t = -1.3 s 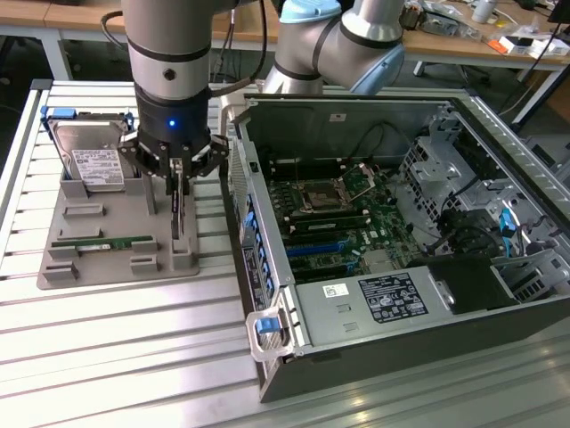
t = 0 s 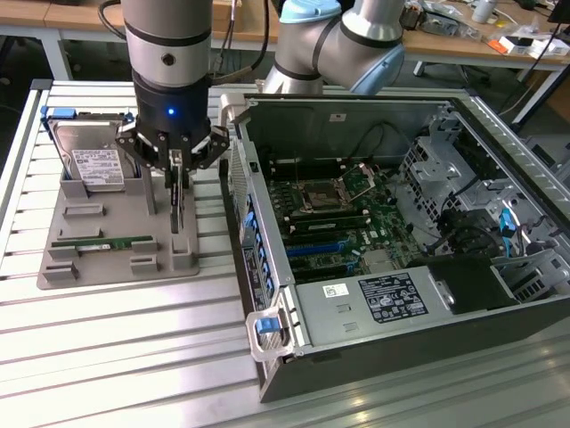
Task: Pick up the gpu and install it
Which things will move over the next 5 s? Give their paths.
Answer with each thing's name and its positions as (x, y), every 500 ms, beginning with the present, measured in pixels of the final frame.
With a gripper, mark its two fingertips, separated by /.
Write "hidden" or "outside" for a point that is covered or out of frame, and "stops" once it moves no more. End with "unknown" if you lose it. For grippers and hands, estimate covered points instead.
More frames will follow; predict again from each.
graphics card: (176, 192) (176, 189) (176, 186) (176, 183) (175, 180) (175, 177) (175, 176) (175, 174) (175, 172) (175, 169) (175, 166)
gripper: (183, 186)/(170, 185) (183, 183)/(170, 183) (182, 181)/(170, 181) (182, 177)/(169, 177) (182, 174)/(169, 174) (182, 171)/(169, 171) (182, 170)/(169, 170) (182, 168)/(169, 168) (182, 166)/(168, 166) (181, 162)/(168, 162) (181, 159)/(168, 159)

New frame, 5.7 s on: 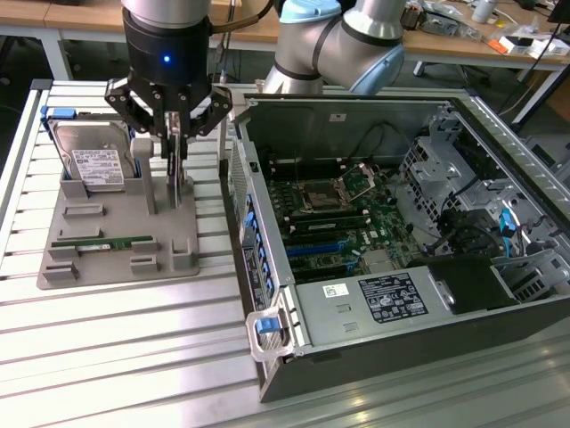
graphics card: (175, 161) (174, 157) (174, 153) (174, 150) (173, 148) (173, 146) (173, 144) (173, 141) (172, 137) (172, 133) (171, 128)
gripper: (181, 155)/(167, 155) (181, 151)/(167, 150) (180, 146)/(166, 146) (180, 143)/(166, 142) (180, 141)/(166, 140) (180, 139)/(166, 138) (180, 136)/(165, 136) (180, 134)/(165, 133) (179, 131)/(165, 130) (179, 126)/(164, 125) (179, 120)/(164, 119)

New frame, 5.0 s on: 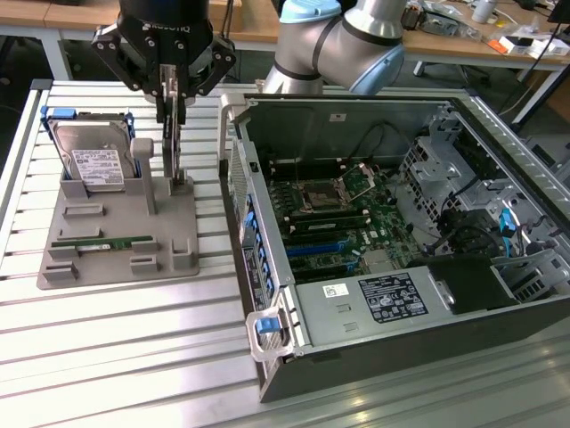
graphics card: (171, 128) (171, 125) (171, 123) (170, 120) (170, 118) (170, 114) (169, 110) (170, 108) (171, 106) (172, 105) (178, 104)
gripper: (179, 120)/(164, 119) (179, 117)/(164, 116) (178, 114)/(163, 113) (178, 111)/(163, 111) (178, 109)/(163, 108) (178, 105)/(162, 104) (178, 100)/(162, 99) (177, 95)/(161, 94) (177, 95)/(161, 94) (180, 95)/(164, 94) (189, 96)/(174, 95)

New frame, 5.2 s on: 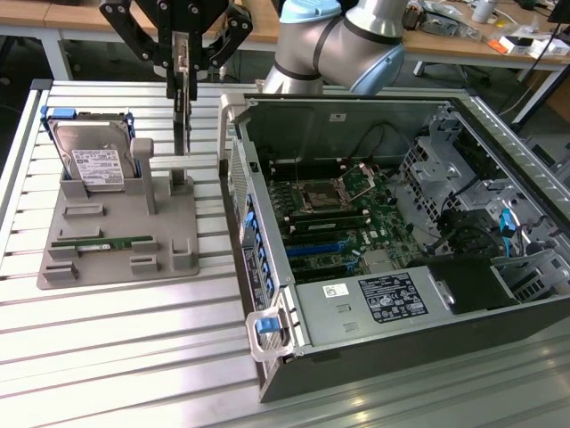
graphics card: (182, 104) (189, 104) (195, 105) (201, 105) (206, 105) (209, 105) (212, 105) (218, 105) (224, 106) (229, 106) (234, 106)
gripper: (191, 96)/(175, 95) (197, 96)/(181, 95) (202, 96)/(187, 95) (207, 96)/(192, 95) (212, 96)/(197, 95) (216, 96)/(201, 95) (219, 96)/(204, 95) (224, 96)/(209, 95) (229, 96)/(215, 95) (235, 96)/(220, 95) (238, 96)/(224, 95)

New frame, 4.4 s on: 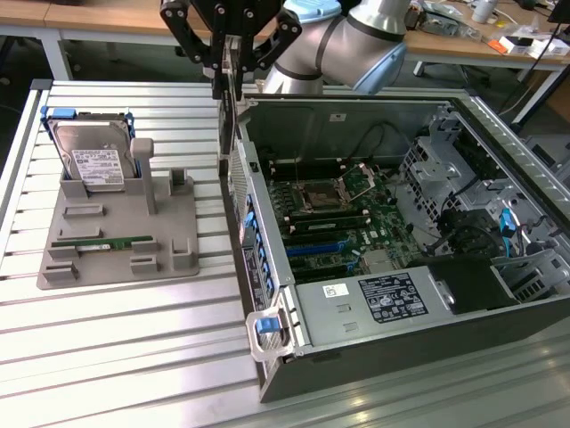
graphics card: (228, 106) (233, 106) (238, 106) (243, 106) (248, 106) (252, 106) (257, 107) (262, 107) (268, 107) (273, 107) (279, 107)
gripper: (233, 96)/(219, 95) (238, 96)/(223, 95) (242, 96)/(227, 95) (247, 96)/(232, 95) (252, 97)/(238, 95) (257, 97)/(243, 95) (262, 97)/(248, 96) (266, 97)/(252, 96) (272, 97)/(258, 96) (277, 97)/(263, 96) (283, 97)/(269, 96)

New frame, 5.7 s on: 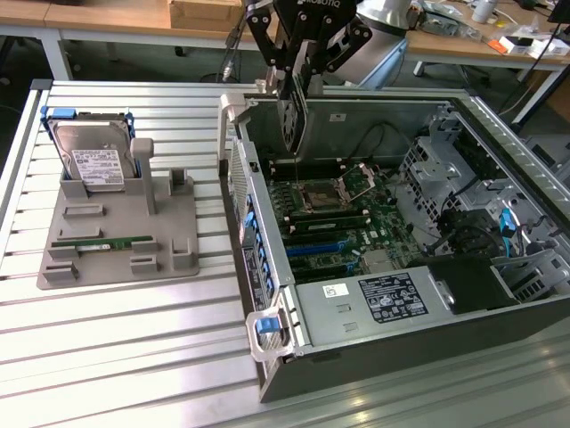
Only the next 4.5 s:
graphics card: (294, 107) (299, 107) (307, 107) (317, 106) (325, 106) (333, 106) (340, 107) (347, 107) (352, 109) (354, 111)
gripper: (298, 97)/(285, 96) (302, 97)/(289, 96) (310, 97)/(297, 96) (320, 97)/(307, 96) (330, 97)/(317, 96) (337, 97)/(325, 96) (344, 97)/(332, 96) (352, 98)/(340, 96) (357, 98)/(345, 97) (359, 100)/(347, 99)

